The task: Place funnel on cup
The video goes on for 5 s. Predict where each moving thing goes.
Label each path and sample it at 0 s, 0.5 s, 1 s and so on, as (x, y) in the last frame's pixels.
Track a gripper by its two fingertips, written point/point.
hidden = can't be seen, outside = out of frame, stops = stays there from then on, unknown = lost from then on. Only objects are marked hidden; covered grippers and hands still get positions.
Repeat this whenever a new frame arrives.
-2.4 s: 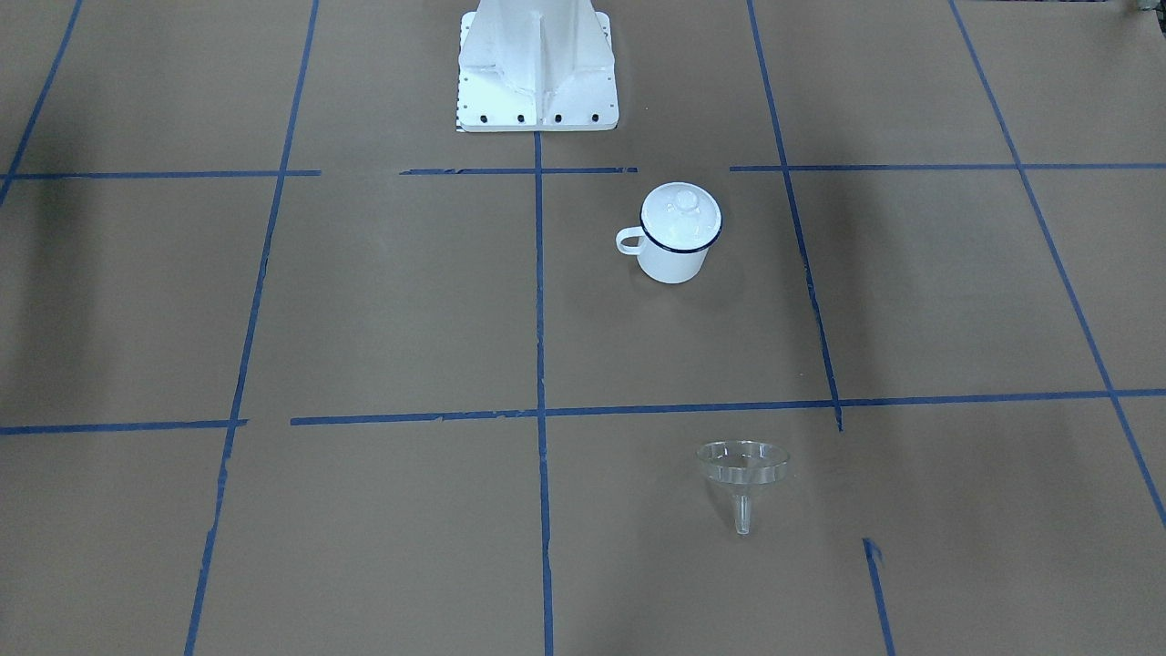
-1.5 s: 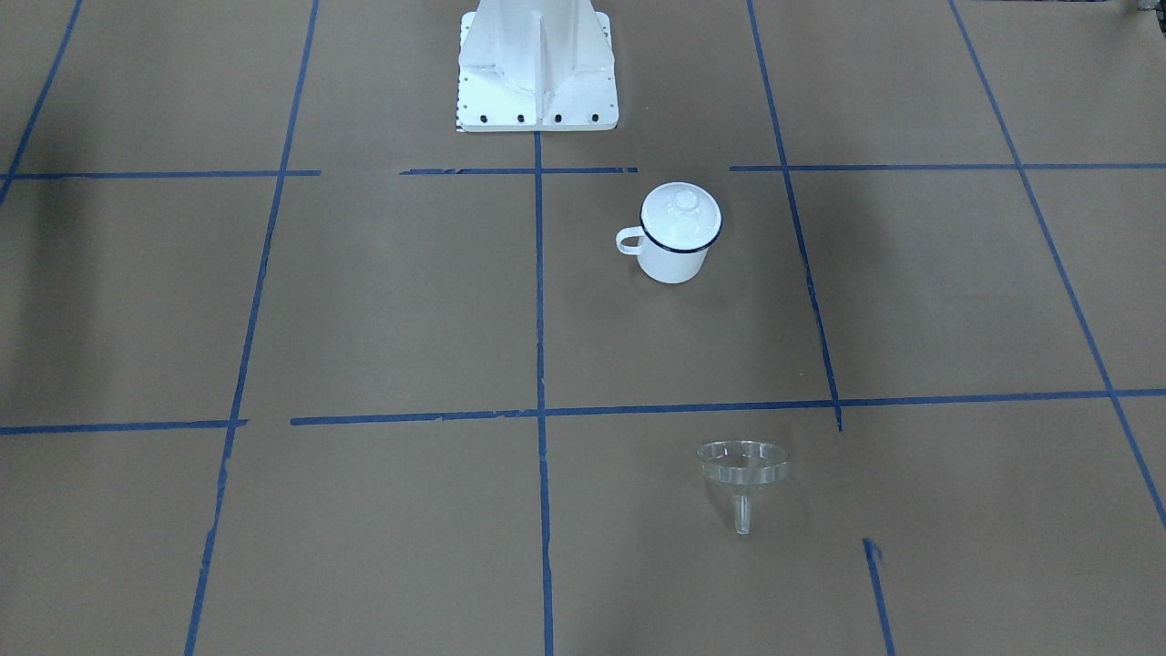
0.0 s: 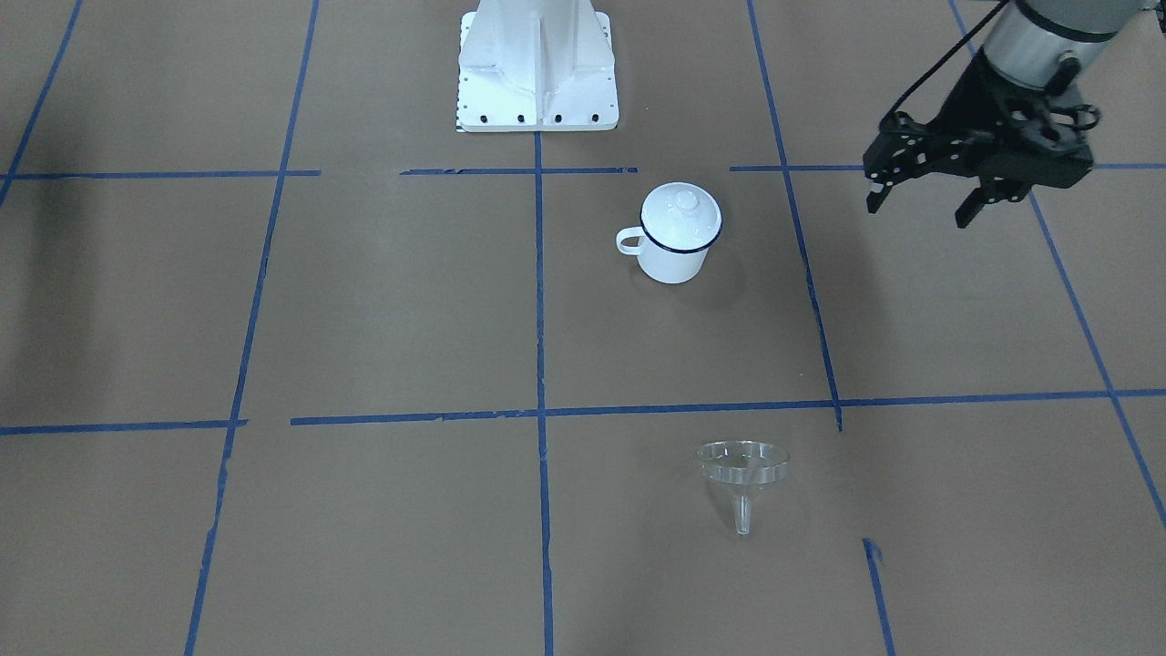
white round lid: (681, 215) (681, 215) (681, 215) (681, 215) (681, 215) (681, 215) (693, 207) (710, 195) (771, 198) (785, 234) (788, 270)
robot's left gripper: (951, 224)/(869, 210) (801, 192)/(727, 186) (726, 178)/(660, 182) (708, 190)/(646, 197) (712, 197)/(658, 204) (700, 197)/(663, 202) (695, 197)/(671, 201) (721, 176)/(697, 179) (786, 174)/(761, 176) (804, 218)/(782, 220) (800, 255)/(778, 256)

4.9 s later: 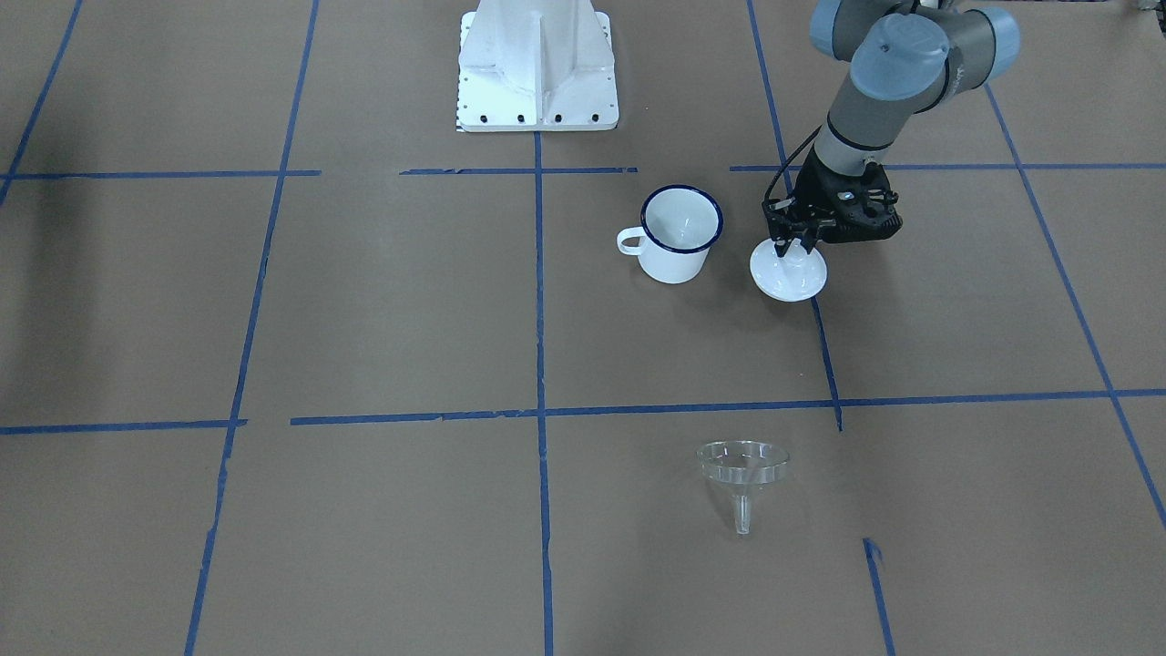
clear funnel: (741, 476) (741, 476) (741, 476) (741, 476) (741, 476) (741, 476) (741, 476) (744, 474) (749, 472) (753, 470) (770, 432)
robot's left gripper: (801, 251)/(779, 253) (796, 266)/(774, 268) (812, 259)/(760, 260) (843, 271)/(778, 283) (819, 330)/(771, 363) (774, 392)/(751, 437) (742, 415)/(724, 463) (742, 441)/(726, 491) (746, 454)/(731, 499) (738, 482)/(736, 488) (756, 469)/(754, 475)

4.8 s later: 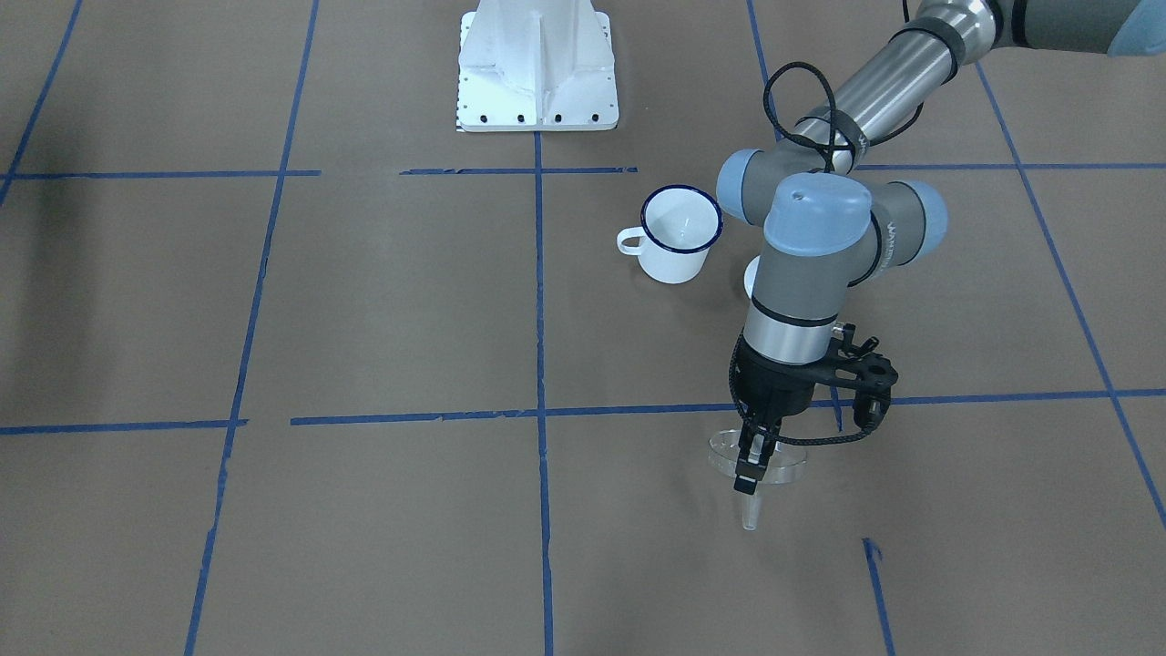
clear funnel: (756, 468) (788, 384) (764, 306) (732, 228) (707, 181) (698, 192) (689, 204) stops
robot's left gripper: (745, 484)/(743, 490) (772, 405)/(769, 410) (756, 262)/(751, 265) (693, 187)/(686, 189) (667, 182)/(660, 184) (663, 199)/(657, 201) (673, 203)/(636, 214) (694, 187)/(625, 199) (831, 240)/(748, 239) (1039, 302)/(948, 292) outside/(1140, 307)

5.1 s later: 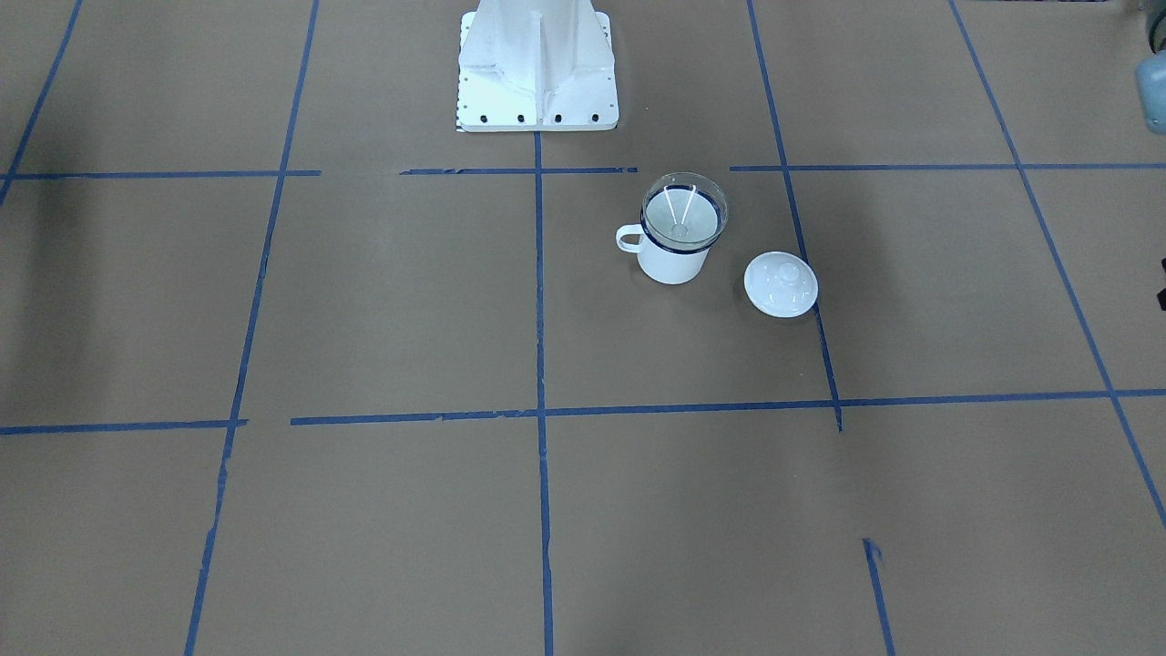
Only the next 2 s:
robot's left gripper: outside/(1162, 305) outside outside stops

